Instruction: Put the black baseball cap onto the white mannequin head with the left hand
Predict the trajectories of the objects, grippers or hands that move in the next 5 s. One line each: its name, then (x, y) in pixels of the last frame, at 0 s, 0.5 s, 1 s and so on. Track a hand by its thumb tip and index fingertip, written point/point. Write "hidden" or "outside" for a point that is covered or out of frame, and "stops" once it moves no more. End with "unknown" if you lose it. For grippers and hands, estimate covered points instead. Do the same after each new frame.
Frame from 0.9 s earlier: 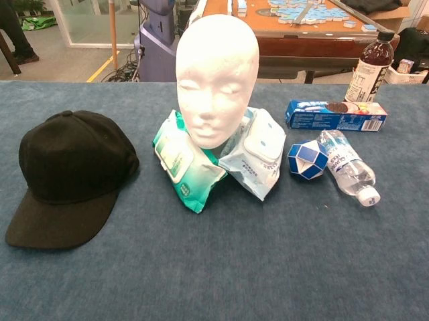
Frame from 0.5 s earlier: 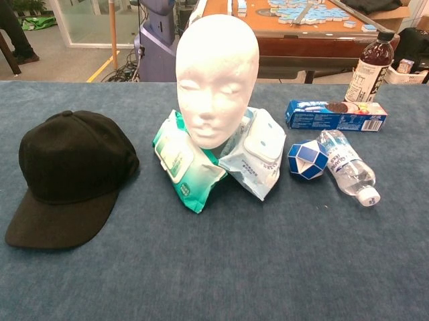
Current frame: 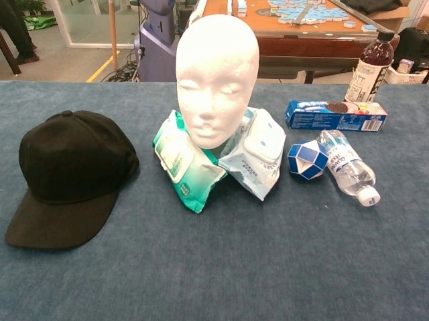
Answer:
black baseball cap: (72, 177) (72, 177) (71, 175) (65, 165) (62, 152) (66, 156) (66, 156) (65, 152) (63, 131) (61, 116) (61, 110)
left five-fingered robot hand: outside outside (4, 226)/(66, 192) (5, 206)/(60, 168) (5, 195)/(47, 156) (26, 204)/(47, 168) (31, 224)/(54, 183) (33, 221)/(51, 182) (28, 188)/(40, 148) (23, 157)/(29, 119) (22, 135)/(25, 106)

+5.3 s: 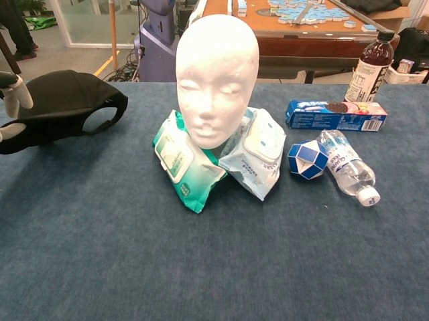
black baseball cap: (62, 108) (61, 100) (64, 80) (72, 20) (142, 1) (202, 1) (209, 22) (202, 43) (203, 50) stops
left five-fingered robot hand: (25, 126)/(30, 108) (18, 100)/(14, 93) outside outside outside outside (158, 26)/(153, 15) (149, 52)/(144, 42) (137, 80)/(147, 31) (93, 98)/(110, 34) (38, 111)/(41, 82)

